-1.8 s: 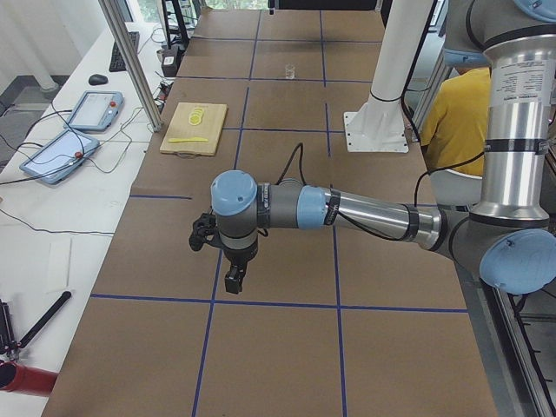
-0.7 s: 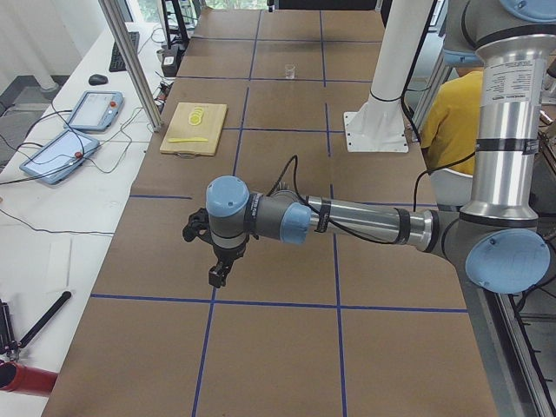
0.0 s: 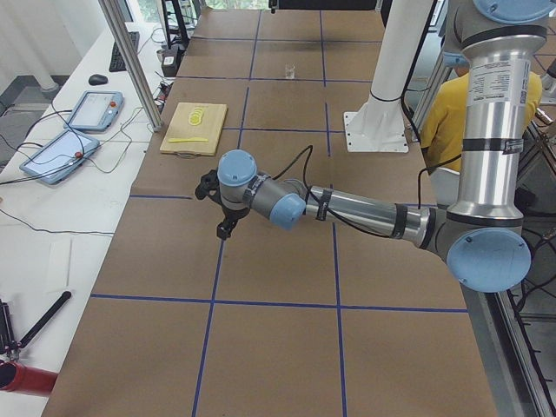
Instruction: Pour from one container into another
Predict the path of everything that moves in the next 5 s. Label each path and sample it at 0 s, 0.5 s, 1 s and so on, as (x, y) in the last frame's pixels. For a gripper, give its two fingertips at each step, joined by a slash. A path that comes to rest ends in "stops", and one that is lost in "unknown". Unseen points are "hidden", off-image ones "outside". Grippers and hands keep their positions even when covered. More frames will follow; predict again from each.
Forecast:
robot's left gripper: (228, 234)/(244, 211) (240, 197)/(254, 177) (252, 192)/(265, 173) (264, 191)/(274, 172) (278, 195)/(284, 175) (281, 202)/(286, 183) (276, 204)/(281, 186) (274, 208)/(278, 190) (277, 210)/(279, 195) (277, 206)/(278, 195) (277, 205)/(278, 196)

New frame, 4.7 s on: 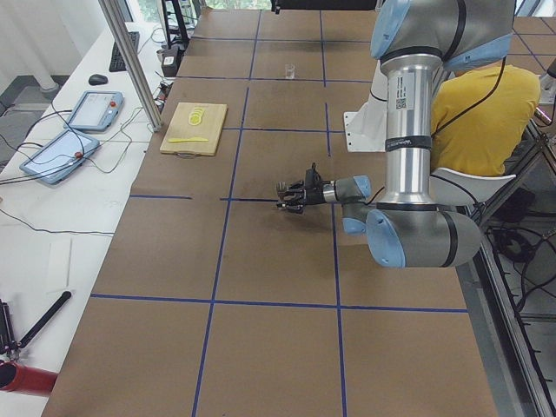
steel jigger: (281, 195) (281, 195) (281, 195) (281, 195) (281, 191) (282, 178) (282, 167) (282, 159) stops
robot's left gripper: (277, 205)/(278, 196) (277, 205)/(278, 197) (277, 203)/(278, 196) (278, 202)/(279, 195) (278, 196)/(279, 192) (278, 182)/(279, 178) (279, 170)/(280, 167) (279, 161)/(280, 157) stops
robot's right gripper: (277, 14)/(274, 12) (277, 14)/(274, 12) (277, 14)/(274, 12) (277, 14)/(274, 12) (277, 14)/(274, 12) (276, 12)/(271, 11) (273, 22)/(266, 20) (280, 37)/(274, 33) (289, 57)/(283, 49) (301, 63)/(296, 53) (303, 65)/(300, 57)

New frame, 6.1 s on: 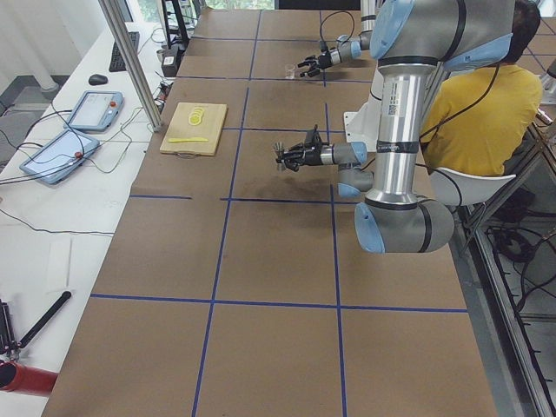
steel jigger: (280, 156) (280, 156) (280, 156) (280, 156) (280, 156) (280, 156) (279, 149) (275, 135) (271, 120) (270, 114) (268, 108)
small clear glass cup: (290, 71) (290, 71) (290, 71) (290, 71) (286, 70) (283, 69) (278, 70) (273, 72) (268, 74) (266, 69) (263, 65)
robot's left gripper: (276, 161)/(278, 157) (276, 161)/(278, 157) (276, 161)/(278, 158) (276, 162)/(277, 158) (276, 162)/(277, 158) (276, 161)/(278, 158) (278, 153)/(279, 149) (275, 132)/(276, 130) (266, 121)/(268, 118) (266, 114)/(268, 112) (266, 112)/(268, 109)
robot's right gripper: (299, 75)/(297, 66) (292, 80)/(291, 71) (289, 79)/(288, 70) (288, 79)/(287, 71) (285, 76)/(285, 70) (281, 71)/(280, 65) (274, 77)/(273, 71) (267, 82)/(265, 76) (263, 77)/(260, 70) (260, 66)/(257, 58) (260, 68)/(256, 58)

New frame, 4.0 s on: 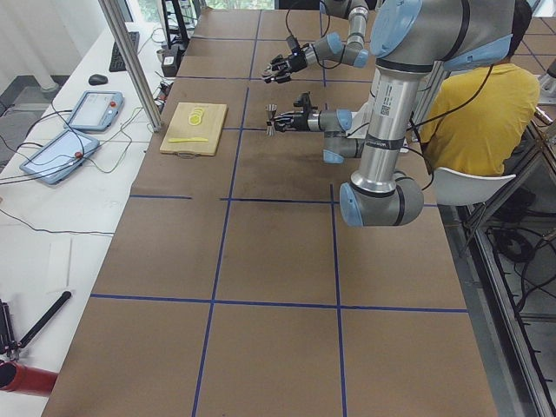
steel jigger: (271, 120) (270, 114) (268, 108) (268, 104) stops
small clear glass cup: (268, 74) (266, 69) (263, 65) (263, 63) (264, 65) stops
robot's left gripper: (266, 120)/(268, 118) (266, 114)/(268, 112) (266, 112)/(268, 109) (266, 107)/(268, 105) stops
robot's right gripper: (263, 77)/(260, 69) (260, 66)/(257, 58) stops

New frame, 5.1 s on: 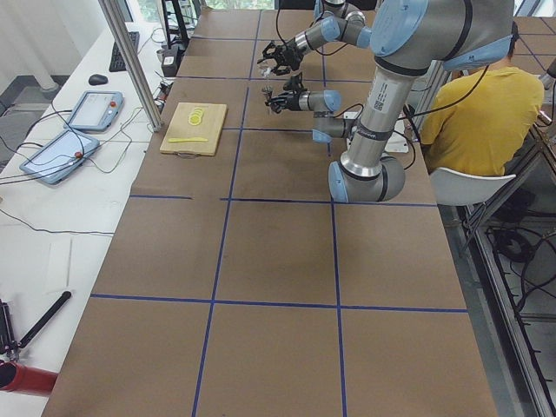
steel jigger: (268, 100) (268, 100) (267, 100) (266, 101) (266, 115) (266, 135) (267, 155) (269, 176) (272, 197) (274, 215) (276, 215)
robot's left gripper: (266, 104)/(268, 102) (266, 104)/(268, 102) (266, 104)/(268, 101) (265, 103)/(267, 100) (263, 111)/(265, 109) (263, 132)/(265, 129) (264, 161)/(267, 157) (265, 198)/(267, 193) (267, 219)/(269, 214) (273, 219)/(275, 215) (275, 219)/(276, 215)

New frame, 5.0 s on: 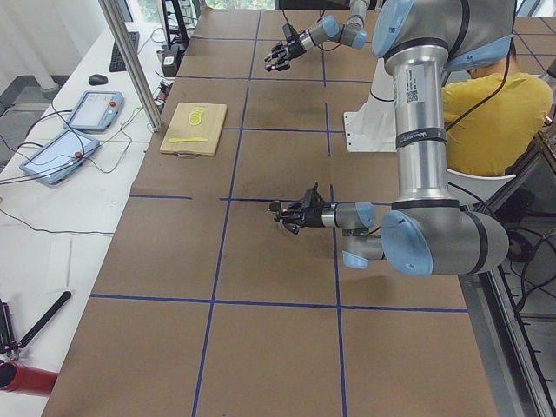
steel jigger: (275, 215) (278, 216) (281, 217) (284, 218) (287, 217) stops
robot's left gripper: (275, 219)/(276, 215) (278, 221)/(280, 217) (280, 221)/(282, 217) (281, 221)/(283, 217) (281, 225)/(286, 212) (282, 225)/(287, 210) (286, 219)/(294, 200) (293, 227)/(301, 208) (300, 235)/(309, 215) (307, 258)/(318, 238) (285, 284)/(301, 265)

